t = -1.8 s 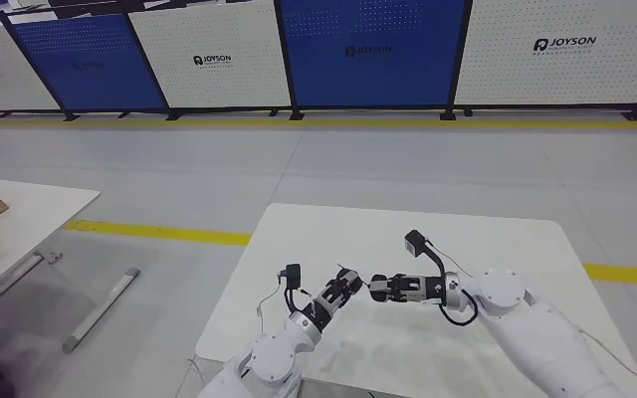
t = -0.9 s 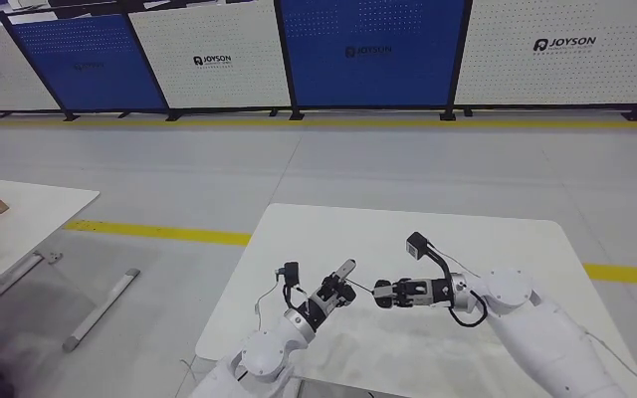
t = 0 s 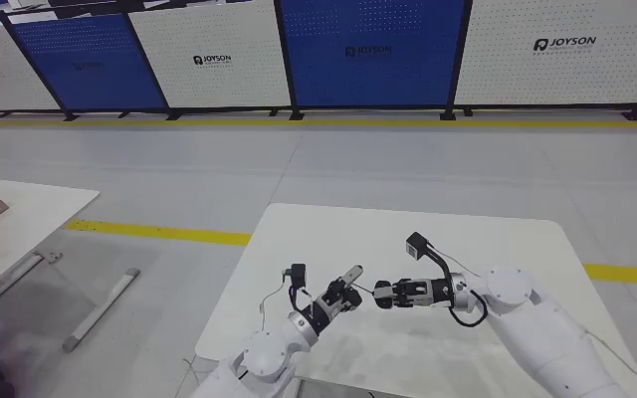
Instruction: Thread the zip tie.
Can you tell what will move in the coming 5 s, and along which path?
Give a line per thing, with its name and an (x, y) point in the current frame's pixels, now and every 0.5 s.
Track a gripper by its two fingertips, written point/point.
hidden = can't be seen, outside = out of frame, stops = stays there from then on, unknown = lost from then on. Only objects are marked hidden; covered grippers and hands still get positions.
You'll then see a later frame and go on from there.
black zip tie: (357, 285) (357, 285) (357, 285) (358, 285) (358, 285) (357, 285) (355, 282) (352, 282) (349, 283) (345, 285) (328, 253)
robot's left gripper: (355, 291)/(360, 265) (360, 284)/(362, 270) (361, 280)/(361, 279) (362, 281)/(362, 281) (361, 284)/(362, 275) (362, 282)/(362, 281) (356, 276)/(356, 276) (357, 275)/(358, 275) (349, 274)/(350, 274) (348, 281)/(348, 280) (336, 249)/(336, 249)
robot's right gripper: (371, 294)/(371, 294) (371, 294)/(371, 294) (371, 294)/(371, 294) (371, 294)/(371, 294) (371, 294)/(371, 294) (371, 294)/(371, 294) (376, 286)/(377, 294) (401, 286)/(398, 298) (412, 283)/(404, 298) (432, 288)/(415, 303) (432, 288)/(415, 303)

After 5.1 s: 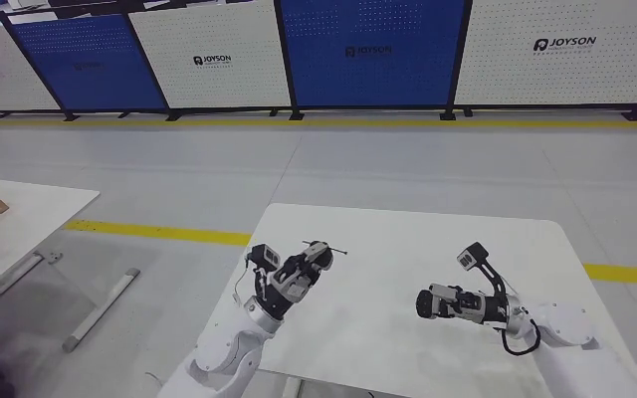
black zip tie: (324, 247) (322, 246) (319, 244) (331, 258) (339, 269) (343, 275) (347, 272) (343, 266) (332, 259) (352, 272) (361, 283)
robot's left gripper: (327, 241)/(326, 241) (317, 240)/(316, 240) (313, 235)/(312, 234) (336, 254)/(335, 254) (344, 263)/(344, 263) (347, 276)/(347, 275) (350, 260)/(350, 260) (347, 268)/(347, 268) (335, 252)/(335, 252) (356, 267)/(356, 266) (365, 279)/(365, 278)

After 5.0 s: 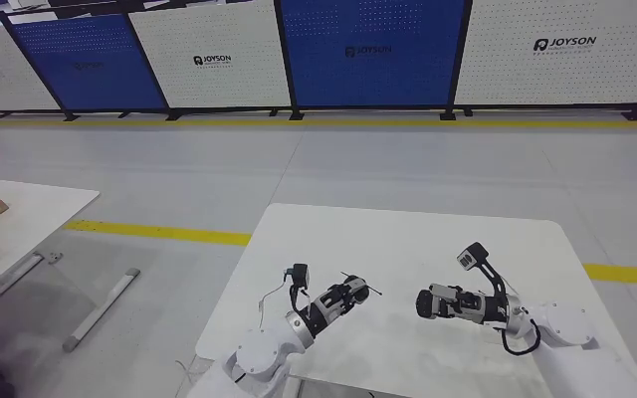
robot's right gripper: (432, 288)/(415, 303) (432, 288)/(415, 303) (431, 288)/(415, 303) (422, 295)/(436, 305) (427, 291)/(450, 301) (454, 291)/(492, 303) (462, 293)/(506, 304) (467, 292)/(519, 300) (480, 290)/(537, 306) (476, 300)/(534, 311) (477, 298)/(534, 311)

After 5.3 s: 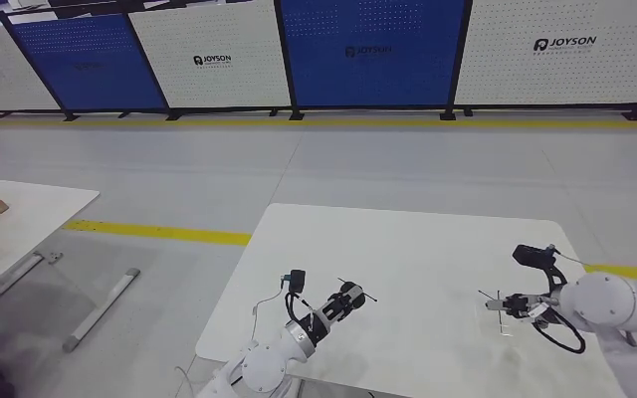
black zip tie: (500, 311) (500, 311) (500, 311) (500, 311) (500, 311) (500, 310) (512, 304) (516, 299) (507, 292) (496, 283) (496, 283)
robot's right gripper: (485, 305)/(538, 317) (502, 311)/(516, 315) (491, 311)/(518, 316) (494, 311)/(505, 313) (489, 310)/(506, 313) (496, 310)/(497, 310) (511, 299)/(511, 299) (517, 300)/(518, 300) (494, 279)/(494, 279) stops

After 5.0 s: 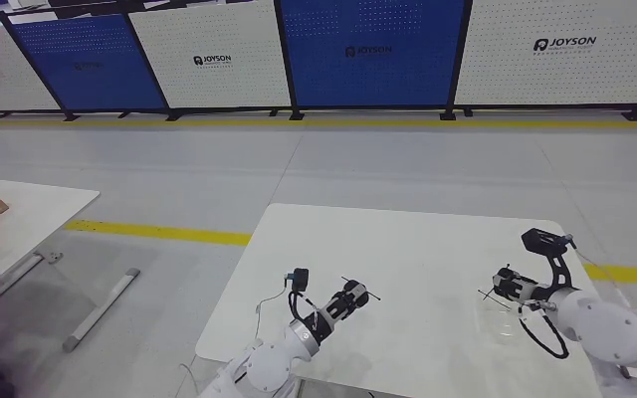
black zip tie: (496, 283) (491, 279) (480, 273) (472, 273) (465, 270) (459, 267) (459, 267) (457, 269) (453, 273) (450, 275) (448, 280)
robot's left gripper: (365, 284)/(365, 284) (368, 278)/(368, 278) (368, 278)/(368, 278) (368, 278)/(368, 278) (368, 278)/(368, 278) (368, 278)/(368, 278) (362, 270)/(362, 270) (368, 278)/(368, 277) stops
robot's right gripper: (493, 278)/(493, 279) (493, 278)/(493, 279) (468, 269)/(469, 269) (468, 269)/(469, 269) (458, 263)/(458, 263) (454, 261)/(455, 261) (454, 261)/(455, 261) (453, 262)/(454, 262) (445, 269)/(446, 269) stops

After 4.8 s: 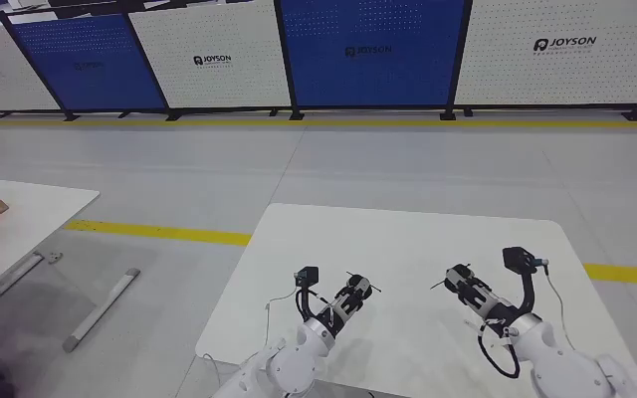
black zip tie: (450, 276) (446, 286) (441, 290) (437, 291) (433, 292) (428, 293) (417, 296) (411, 298) (419, 297) (434, 295) (440, 294)
robot's right gripper: (446, 270)/(446, 270) (438, 284)/(438, 284) (440, 282)/(440, 282) (432, 285)/(432, 285) (432, 285)/(432, 285) (424, 289)/(424, 289) (416, 288)/(416, 288) (407, 289)/(407, 289) (411, 288)/(412, 288) (429, 289)/(429, 289) (430, 288)/(430, 288)

